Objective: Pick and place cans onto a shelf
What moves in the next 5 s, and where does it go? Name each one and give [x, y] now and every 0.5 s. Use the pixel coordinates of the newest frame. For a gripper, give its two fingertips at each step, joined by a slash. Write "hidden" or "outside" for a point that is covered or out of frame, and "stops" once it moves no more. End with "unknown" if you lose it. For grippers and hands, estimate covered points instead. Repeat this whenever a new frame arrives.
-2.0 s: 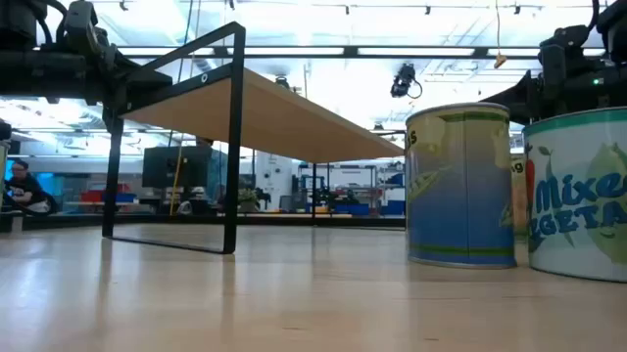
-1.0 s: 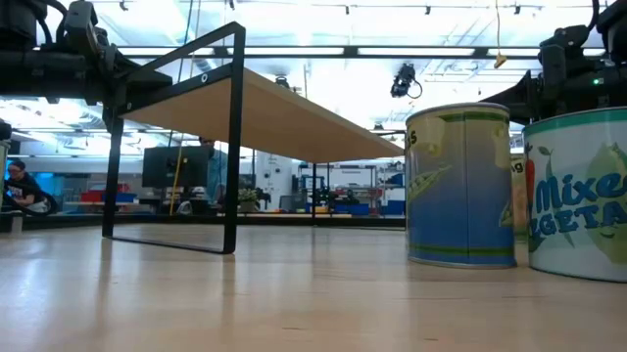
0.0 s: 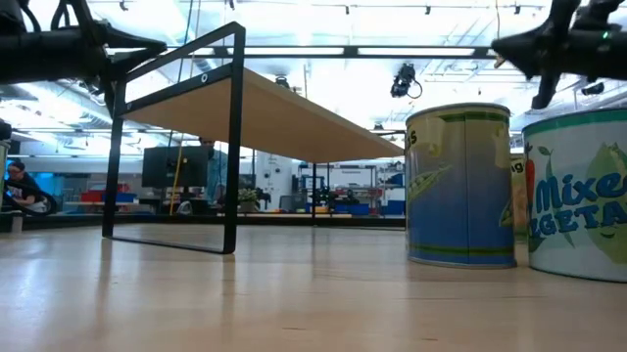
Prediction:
robot's left gripper: [167, 48]/[166, 45] [166, 46]/[165, 42] [160, 28]/[157, 17] [159, 42]/[156, 22] [164, 50]/[162, 27] [170, 32]/[173, 10] [180, 28]/outside stops
robot's right gripper: [490, 45]/[490, 48] [499, 42]/[498, 46] [502, 52]/[501, 56] [467, 51]/[468, 58] [456, 66]/[466, 92] [453, 90]/[458, 113] [529, 97]/[532, 121] [498, 93]/[490, 106] [490, 120]/[460, 131] [489, 163]/[466, 167] [511, 184]/[492, 186]

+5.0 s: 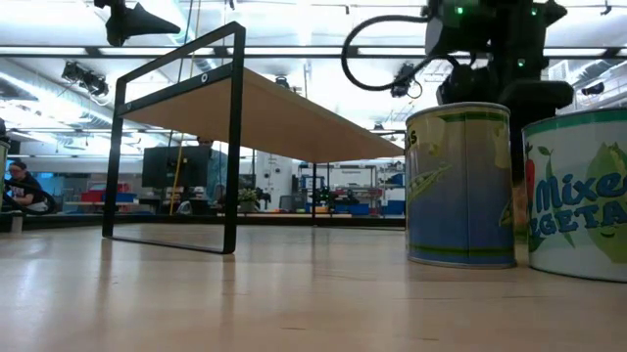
oranges can: [518, 198] [496, 163] [473, 129] [433, 91] [381, 91] [374, 106] [363, 110] [356, 114] [351, 114] stops
robot's left gripper: [182, 31]/outside [181, 33]/[187, 4] [189, 44]/[197, 15] [190, 43]/[198, 12] stops
robot's right gripper: [511, 184]/[492, 186] [510, 194]/[489, 194] [481, 137]/[455, 143] [440, 87]/[418, 97] [386, 85]/[370, 92] [378, 104]/[362, 109] [374, 113]/[355, 117] [359, 115]/[342, 113] [348, 108]/[336, 110] [338, 103]/[329, 105] [345, 62]/[340, 68]

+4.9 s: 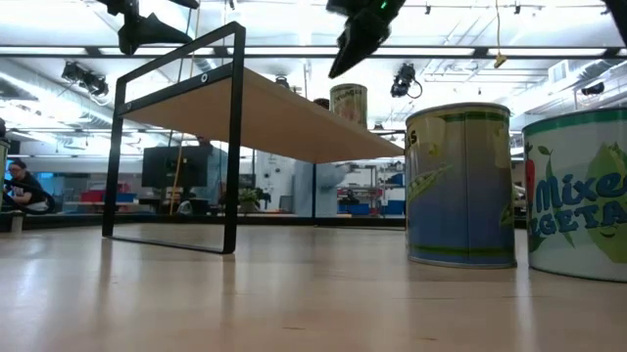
oranges can: [349, 114] [349, 114] [342, 116] [335, 118] [334, 118] [334, 118] [332, 119] [331, 121] [329, 122] [322, 123] [322, 123]
robot's left gripper: [192, 41]/[198, 8] [192, 41]/[198, 8] [192, 41]/[198, 10] [192, 42]/[198, 11] [192, 43]/[199, 14] [192, 43]/[199, 15] [192, 43]/[199, 15] [192, 43]/[199, 15] [192, 43]/[199, 16] [193, 40]/[200, 12] [200, 43]/[207, 16]
robot's right gripper: [336, 73]/[330, 77] [376, 74]/[379, 87] [367, 122]/[373, 122] [358, 123]/[367, 121] [357, 93]/[362, 106] [340, 96]/[348, 112] [341, 106]/[351, 115] [349, 114]/[363, 118] [332, 105]/[348, 115] [330, 122]/[347, 128] [314, 98]/[327, 112]

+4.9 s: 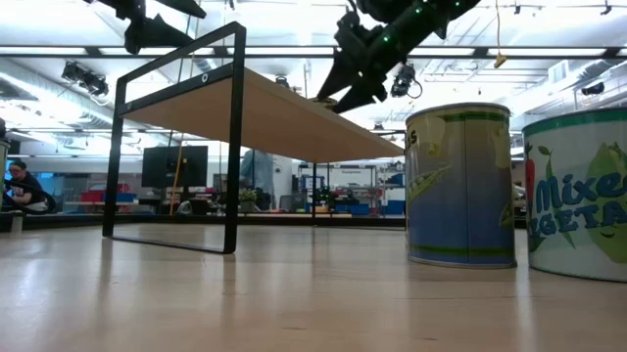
peaches can: hidden hidden hidden hidden hidden hidden hidden hidden hidden [466, 110] [427, 98]
robot's right gripper: [317, 97]/[331, 112] [311, 109]/[325, 120] [315, 113]/[329, 122] [342, 67]/[345, 90] [479, 64]/[460, 100] [523, 120]/[531, 137] [539, 150]/[549, 158] [568, 168]/[587, 178] [594, 190]/[613, 198] [506, 138]/[496, 152] [431, 97]/[413, 104]

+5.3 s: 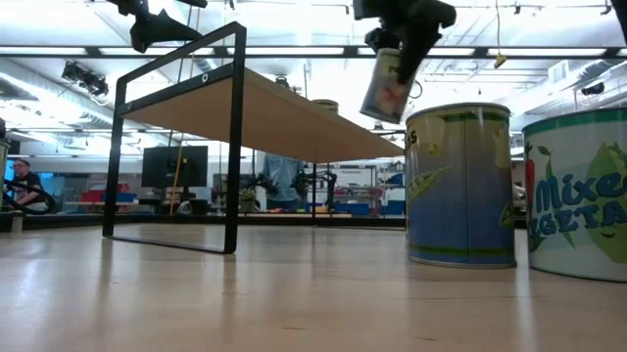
peaches can: [388, 86] [370, 96] [363, 93] [360, 98] [348, 104] [338, 109] [335, 110] [331, 111] [322, 113] [314, 115] [308, 116]
robot's right gripper: [400, 84]/[382, 88] [383, 95]/[362, 95] [377, 91]/[354, 93] [374, 97]/[349, 98] [355, 96]/[332, 91] [342, 95]/[322, 84] [349, 79]/[338, 71] [358, 95]/[362, 97] [342, 106]/[352, 105] [334, 103]/[346, 101] [327, 100]/[342, 98]

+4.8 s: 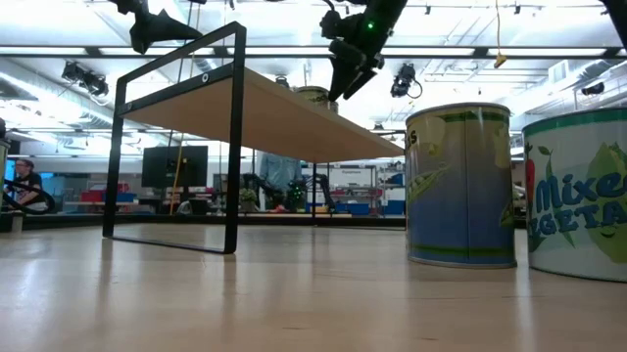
carrots can: hidden hidden hidden hidden hidden hidden hidden [450, 197] [447, 167] [445, 118] [411, 71]
blue and yellow peas can: [459, 186] [459, 186] [459, 186] [459, 186] [459, 186] [459, 186] [459, 186] [475, 184] stops
robot's left gripper: [202, 36]/[206, 3] [202, 36]/[206, 3] [202, 34]/outside [202, 34]/outside [202, 30]/outside [202, 28]/outside [201, 28]/outside [200, 28]/outside [200, 28]/outside [200, 29]/outside [200, 31]/outside
robot's right gripper: [330, 101]/[344, 99] [324, 104]/[339, 101] [336, 80]/[348, 83] [361, 44]/[384, 76] [399, 86]/[451, 110] [399, 131]/[459, 146] [402, 165]/[463, 172] [421, 194]/[472, 195] [423, 166]/[457, 171] [429, 115]/[451, 129] [386, 58]/[405, 77]

